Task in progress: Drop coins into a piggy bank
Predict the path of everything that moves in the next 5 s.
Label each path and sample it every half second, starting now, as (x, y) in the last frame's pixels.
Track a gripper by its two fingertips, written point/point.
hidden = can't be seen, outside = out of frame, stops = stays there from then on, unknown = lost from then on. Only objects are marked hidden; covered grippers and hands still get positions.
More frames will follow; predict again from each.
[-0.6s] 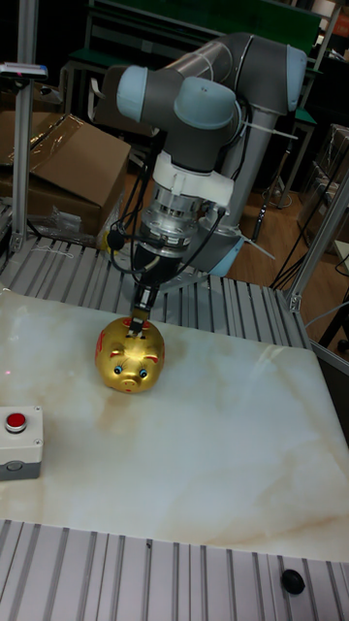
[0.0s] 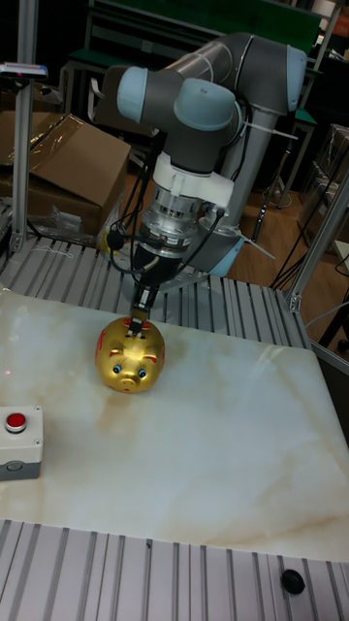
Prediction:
black two-finger gripper: (134, 336)/(135, 333) (135, 334)/(136, 331) (135, 332)/(136, 330) (131, 330)/(132, 328) (124, 329)/(125, 326) (117, 327)/(118, 325) (129, 318)/(132, 316) (142, 321)/(146, 320) (155, 328)/(158, 328) (167, 335)/(171, 336) (153, 328)/(157, 329)

